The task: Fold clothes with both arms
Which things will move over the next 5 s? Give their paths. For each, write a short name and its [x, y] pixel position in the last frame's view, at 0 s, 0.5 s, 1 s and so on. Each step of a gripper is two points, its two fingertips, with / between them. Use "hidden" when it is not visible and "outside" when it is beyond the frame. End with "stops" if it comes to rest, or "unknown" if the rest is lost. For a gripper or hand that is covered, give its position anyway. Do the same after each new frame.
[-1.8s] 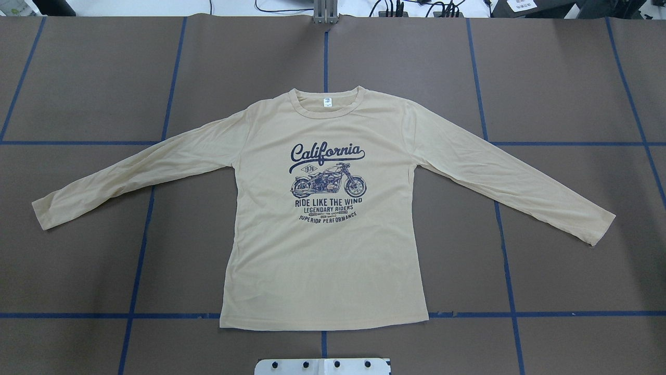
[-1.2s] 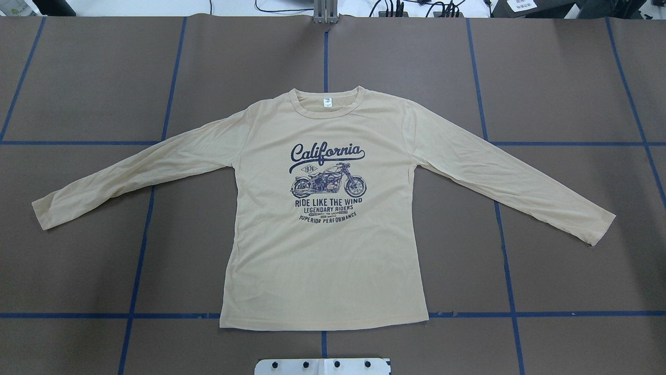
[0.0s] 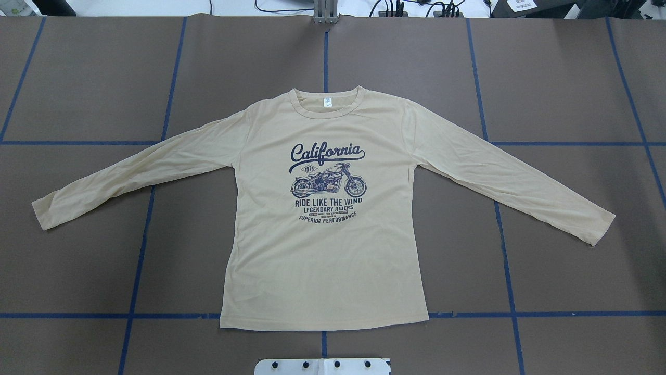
cream long-sleeve shirt: [325, 204] [325, 204] [325, 204] [325, 204] [325, 204] [325, 204] [325, 204] [325, 204] [323, 203] [317, 201] [309, 202]
robot's right gripper: outside outside [619, 184]/[657, 190] [598, 207]/[628, 211] [604, 214]/[623, 216] [605, 214]/[616, 215] [605, 214]/[611, 214] [600, 209]/[601, 209] [561, 153]/[561, 153] [485, 84]/[486, 84] [387, 52]/[387, 52]

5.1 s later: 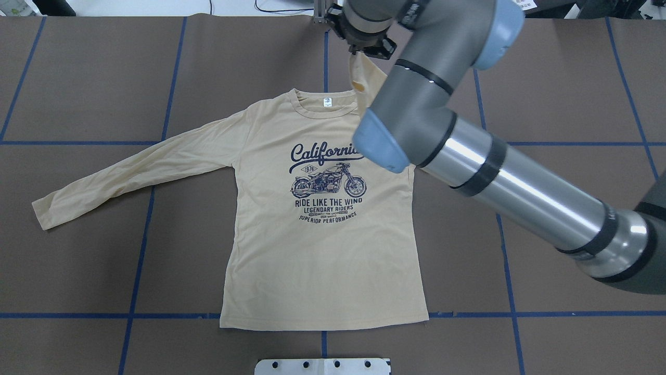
robot's left gripper: outside outside outside outside outside outside outside/[12, 187] [15, 197]/[40, 201] [27, 198]/[48, 201] [40, 200]/[57, 203] [45, 206]/[50, 208]
robot's right gripper: [353, 49]/[354, 50] [270, 69]/[271, 70] [227, 74]/[235, 79] [214, 57]/[248, 79] [312, 58]/[351, 74] [453, 66]/[495, 71] [574, 88]/[613, 88] [607, 97]/[646, 96] stops

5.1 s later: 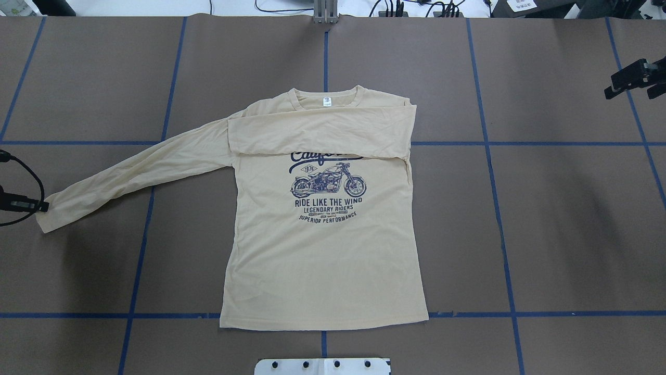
cream long-sleeve shirt: [305, 208] [309, 208] [313, 208] [319, 208] [323, 210] stops
robot's left gripper: [48, 207]/[49, 207] [75, 187]/[76, 187] [155, 135]/[156, 135] [255, 101]/[256, 101] [347, 101]/[348, 101] [385, 119]/[387, 119] [395, 125]/[420, 117] [341, 145]/[382, 137] [272, 195]/[313, 194] [222, 243]/[263, 249] [206, 285]/[243, 288]
robot's right gripper: [607, 96]/[647, 95] [608, 96]/[647, 95] [608, 97]/[648, 96] [609, 98]/[649, 98] [609, 97]/[649, 98] [609, 97]/[648, 98] [604, 93]/[644, 95] [555, 107]/[597, 116] [479, 174]/[521, 187] [429, 243]/[471, 256] [420, 261]/[461, 274]

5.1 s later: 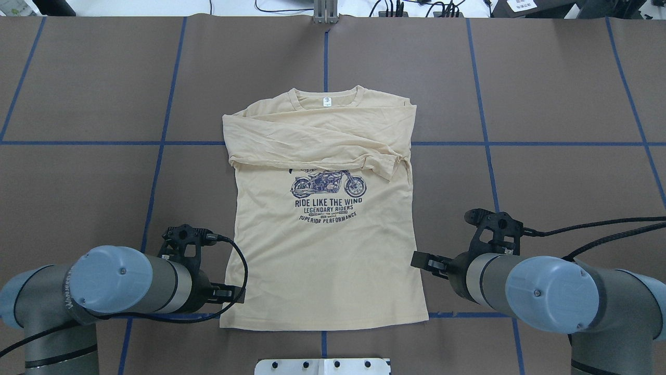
robot's left gripper: [206, 292]/[241, 295] [213, 315]/[238, 317] [216, 323]/[236, 325] [220, 324]/[234, 325] [229, 325]/[230, 325] stops
robot's right gripper: [419, 262]/[461, 275] [419, 261]/[461, 274] [419, 262]/[461, 275] [419, 265]/[461, 277] [416, 278]/[457, 292] [417, 295]/[440, 303] [417, 312]/[434, 318] [416, 317]/[432, 323] [422, 314]/[425, 315] [419, 308]/[427, 310] [415, 306]/[415, 306]

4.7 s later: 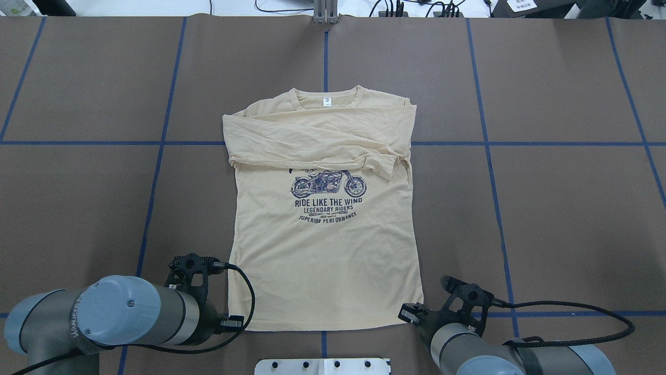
cream long-sleeve shirt: [324, 211] [323, 216] [321, 241] [325, 256] [317, 218] [313, 207] stops
robot's left gripper: [232, 325]/[232, 325] [232, 328]/[233, 328] [215, 364]/[215, 364] [204, 337]/[204, 337] [204, 234]/[204, 234] [189, 180]/[190, 180] [200, 184]/[201, 184] [208, 196]/[208, 196] [213, 190]/[214, 190] [192, 168]/[207, 170] [183, 188]/[223, 193]
robot's right gripper: [418, 307]/[418, 307] [414, 301]/[414, 301] [442, 304]/[442, 304] [472, 287]/[472, 287] [436, 200]/[437, 200] [412, 147]/[413, 147] [392, 121]/[393, 121] [390, 116]/[390, 117] [387, 116]/[389, 116] [378, 100]/[405, 111] [404, 91]/[440, 103]

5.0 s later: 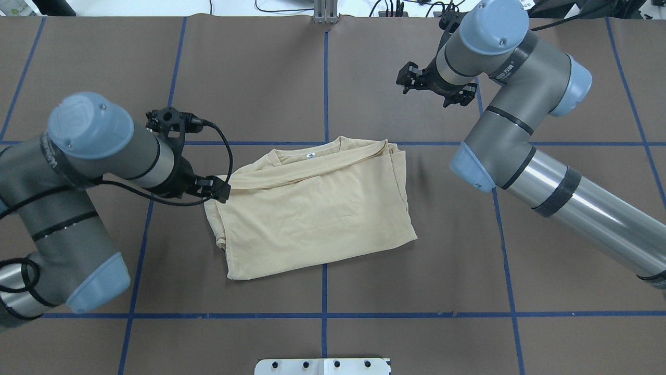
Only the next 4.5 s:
cream long-sleeve shirt: [314, 207] [314, 207] [314, 207] [314, 207] [314, 207] [314, 207] [314, 206] [313, 202] [293, 195] [280, 177]
robot's left gripper: [184, 190]/[224, 195] [207, 251]/[246, 252] [223, 277]/[246, 278] [227, 289]/[248, 289] [230, 287]/[246, 287] [228, 278]/[243, 278] [232, 280]/[243, 280] [225, 257]/[225, 257] [185, 195]/[185, 195] [202, 119]/[202, 119]

